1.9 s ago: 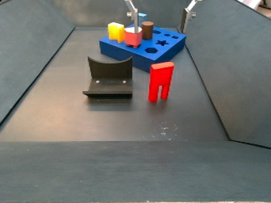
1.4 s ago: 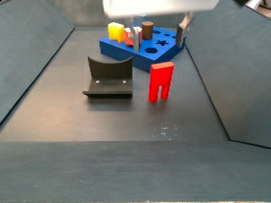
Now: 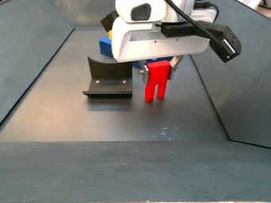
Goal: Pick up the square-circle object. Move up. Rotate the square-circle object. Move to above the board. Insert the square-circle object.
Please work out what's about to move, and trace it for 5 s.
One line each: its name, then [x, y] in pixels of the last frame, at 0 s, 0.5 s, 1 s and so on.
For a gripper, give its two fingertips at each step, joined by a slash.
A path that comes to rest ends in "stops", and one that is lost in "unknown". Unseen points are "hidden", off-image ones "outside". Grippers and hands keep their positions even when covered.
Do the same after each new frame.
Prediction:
red two-legged square-circle block: [157, 79] [157, 81] [158, 75] [163, 54] [172, 24] [178, 0] stops
gripper: [150, 82]/[164, 79] [149, 84]/[163, 81] [151, 78]/[165, 75] [156, 56]/[170, 53] [164, 24]/[179, 23] outside outside outside outside outside outside

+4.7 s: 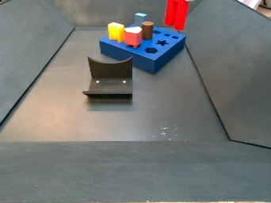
red two-legged square-circle block: [179, 0] [178, 0] [178, 0] [178, 0] [178, 0] [179, 0] [179, 2] [177, 19] [173, 42] [170, 59] [169, 65]
gripper: outside outside outside outside outside outside outside [184, 19]/[168, 19] [179, 44]/[165, 44] [176, 60]/[162, 61] [182, 65]/[152, 65]

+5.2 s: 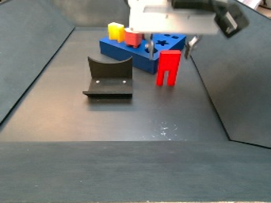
gripper: [184, 59]/[153, 59] [189, 40]/[156, 40] [187, 38]/[157, 43] [183, 36]/[161, 45] [178, 35]/[166, 47] [173, 34]/[172, 48] [168, 34]/[178, 48] [163, 35]/[183, 47] [159, 36]/[187, 46] [156, 38]/[189, 43] [156, 40]/[189, 41]

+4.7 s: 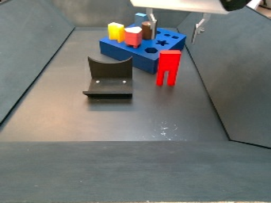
red two-legged square-circle block: [169, 67] [169, 67] [169, 67] [169, 64] [164, 48] [160, 25] [156, 4] hidden hidden hidden hidden
gripper: [156, 39]/[190, 43] [156, 41]/[189, 41] [155, 57]/[186, 57] [162, 67]/[175, 67] [156, 50]/[170, 50] [151, 25]/[167, 25] outside outside outside outside outside

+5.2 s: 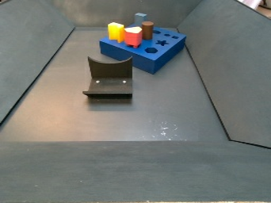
red two-legged square-circle block: hidden hidden hidden [169, 2] [171, 10] [172, 15] [173, 18] [173, 21] [174, 21] [174, 22] [174, 24]
gripper: outside outside outside outside/[174, 0] [167, 8]/[177, 9] [168, 18]/[177, 20] [168, 18]/[178, 20] [168, 18]/[177, 20] [168, 19]/[178, 21] [168, 20]/[178, 22] [168, 23]/[178, 25]

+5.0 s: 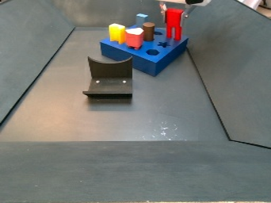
red two-legged square-circle block: [174, 24] [175, 25] [177, 26] [178, 26] [180, 27] [176, 26] [172, 26] [170, 26] [170, 26] [169, 27] [169, 29]
blue board with shaped holes: [145, 49] [146, 50] [147, 50] [147, 51] [149, 53] [146, 51] [142, 48] [140, 48] stops
gripper: [168, 23]/[178, 25] [168, 24]/[178, 26] [170, 25]/[180, 28] [172, 25]/[182, 28] [174, 26]/[184, 29] [171, 25]/[180, 28] [166, 24]/[175, 27] [164, 23]/[173, 26] [164, 24]/[173, 26] [163, 25]/[172, 28] [160, 27]/[169, 29]

